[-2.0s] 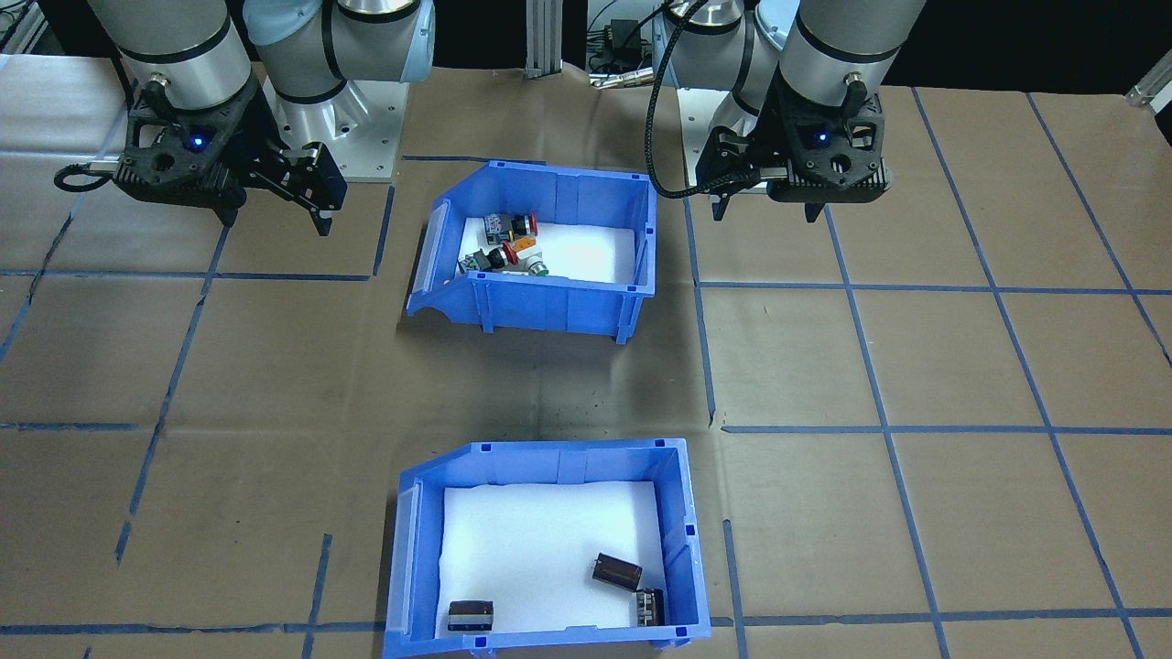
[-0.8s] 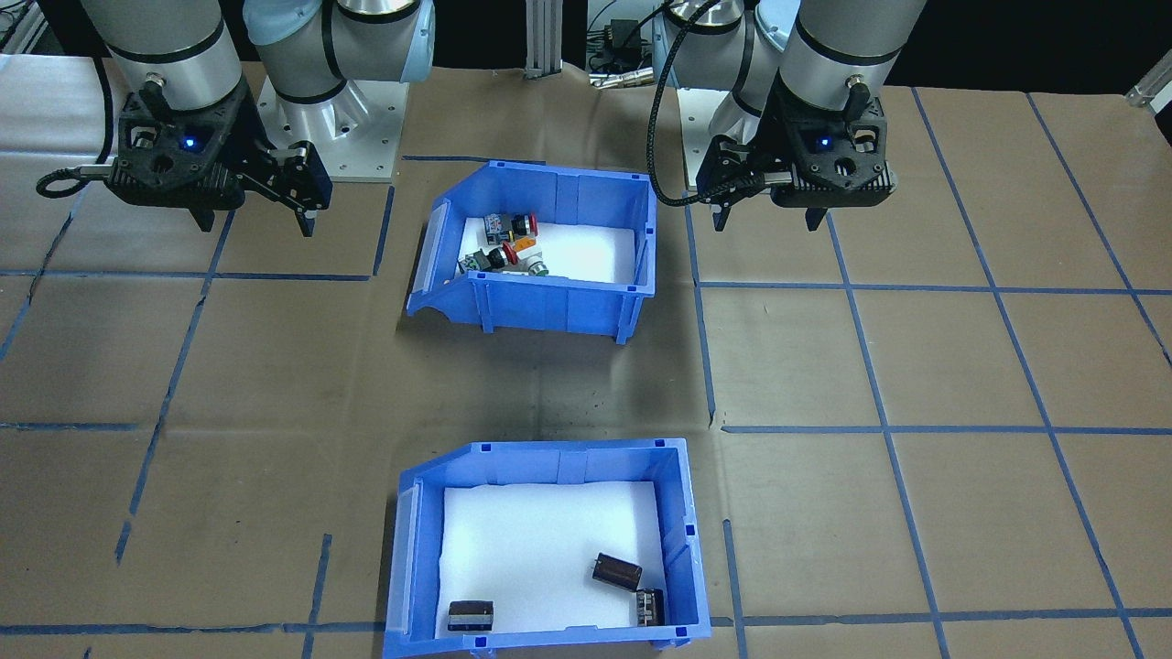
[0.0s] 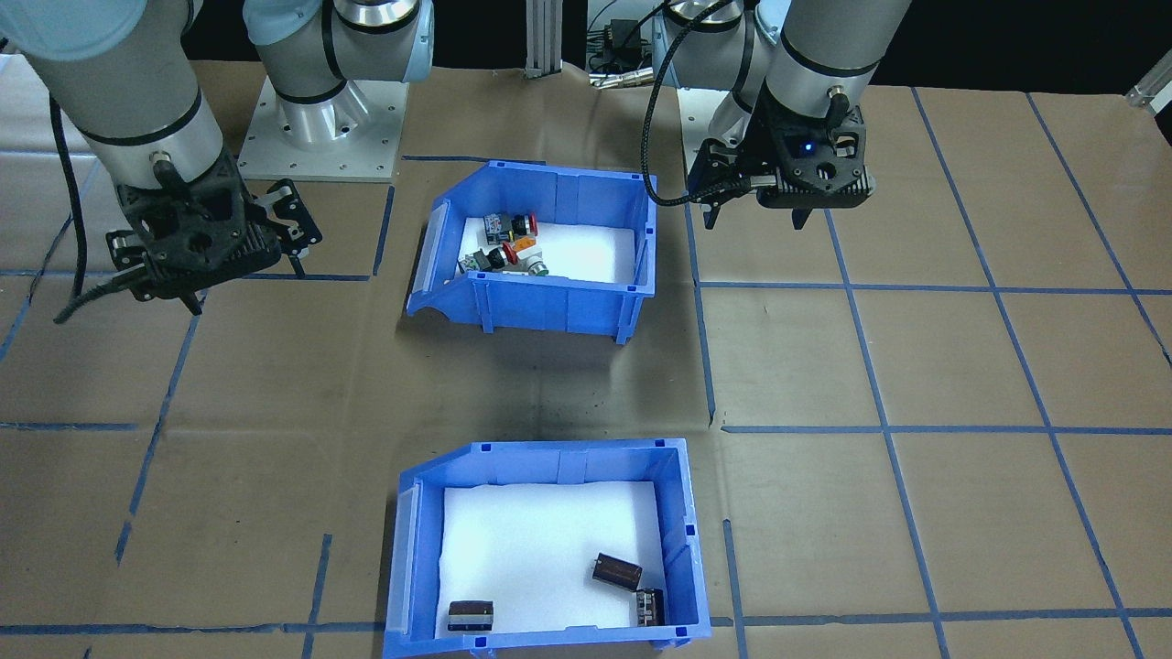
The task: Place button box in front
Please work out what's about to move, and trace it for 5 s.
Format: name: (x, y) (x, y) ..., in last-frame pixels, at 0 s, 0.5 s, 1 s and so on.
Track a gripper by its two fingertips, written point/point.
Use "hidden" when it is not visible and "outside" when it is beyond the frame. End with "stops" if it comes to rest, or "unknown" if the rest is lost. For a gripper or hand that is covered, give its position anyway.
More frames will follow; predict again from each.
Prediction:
blue bin with push buttons: (537, 249) (537, 249) (537, 249) (537, 249) (537, 249) (537, 249) (537, 249) (541, 248) (561, 266) (609, 319) (622, 377)
blue bin with black capacitors: (546, 546) (546, 546) (546, 546) (546, 546) (546, 546) (546, 546) (543, 546) (504, 557) (423, 562) (268, 558) (161, 532)
left gripper: (196, 313)/(300, 276) (265, 395)/(343, 354) (359, 446)/(412, 401) (472, 476)/(498, 427) (584, 505)/(585, 453) (602, 504)/(599, 468) (587, 495)/(587, 480) (547, 503)/(548, 490) (456, 508)/(458, 495) (273, 505)/(279, 492) (144, 479)/(151, 467)
right gripper: (709, 227)/(798, 227) (692, 204)/(771, 188) (667, 191)/(731, 168) (637, 185)/(683, 162) (606, 179)/(634, 155) (588, 185)/(604, 168) (575, 194)/(580, 185) (567, 196)/(572, 187) (576, 214)/(582, 205) (615, 258)/(621, 249) (629, 310)/(634, 301)

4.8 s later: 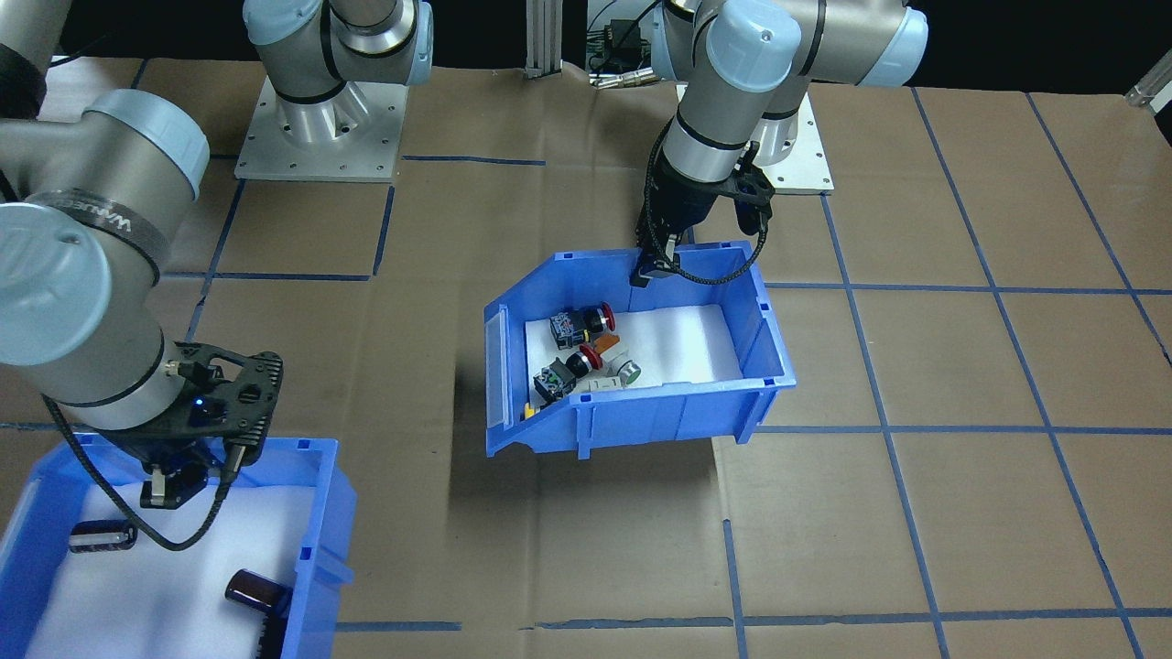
blue bin with push buttons: (639, 351) (595, 417) (560, 468) (546, 484) (531, 500) (520, 513) stops
blue bin with black capacitors: (172, 555) (144, 495) (129, 445) (144, 417) (160, 389) (181, 356) (229, 303) (288, 275) (360, 273) (432, 270) (468, 272)
left gripper: (161, 503)/(168, 491) (117, 441)/(124, 429) (93, 389)/(100, 378) (114, 360)/(121, 350) (136, 332)/(142, 323) (166, 299)/(171, 289) (230, 242)/(234, 233) (300, 214)/(303, 205) (377, 214)/(380, 205) (454, 214)/(456, 205) (492, 218)/(493, 209)
right gripper: (639, 286)/(645, 276) (612, 349)/(618, 340) (589, 399)/(595, 389) (574, 417)/(582, 405) (559, 436)/(569, 421) (566, 430)/(585, 413) (661, 324)/(723, 304) (722, 267)/(808, 248) (747, 258)/(839, 247) (773, 250)/(871, 246) (782, 250)/(880, 249)

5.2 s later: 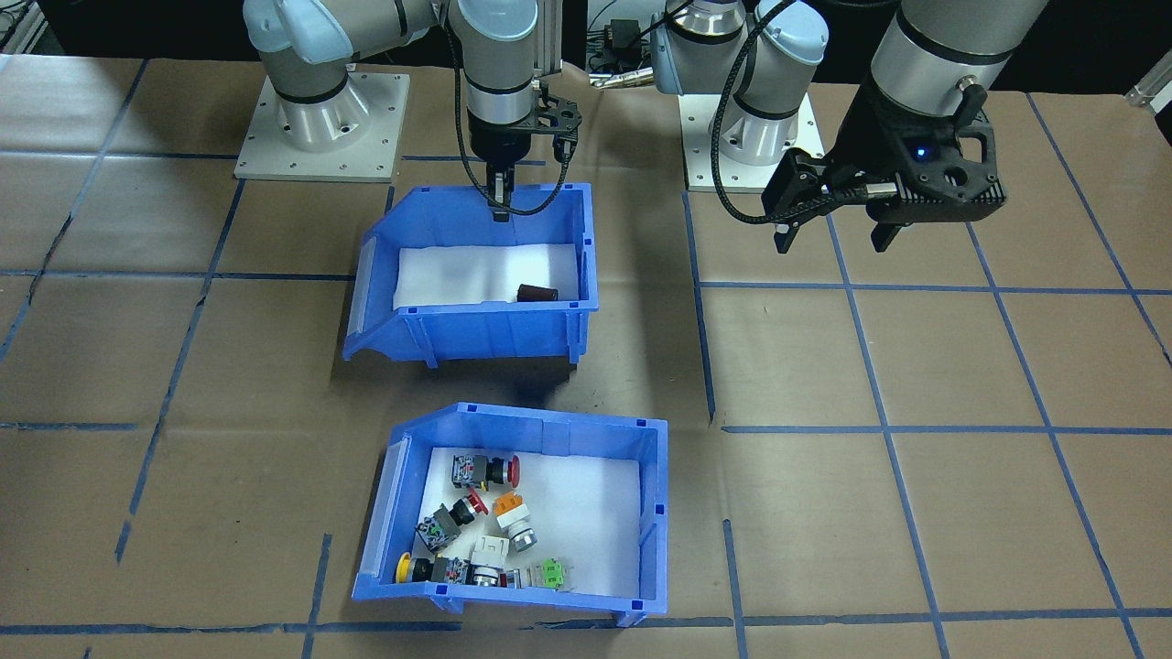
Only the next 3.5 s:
left gripper: (500, 221)/(502, 212) (500, 228)/(502, 216) (416, 219)/(446, 190) (318, 212)/(381, 171) (221, 230)/(321, 210) (201, 240)/(308, 238) (205, 243)/(310, 248) (207, 243)/(311, 249)

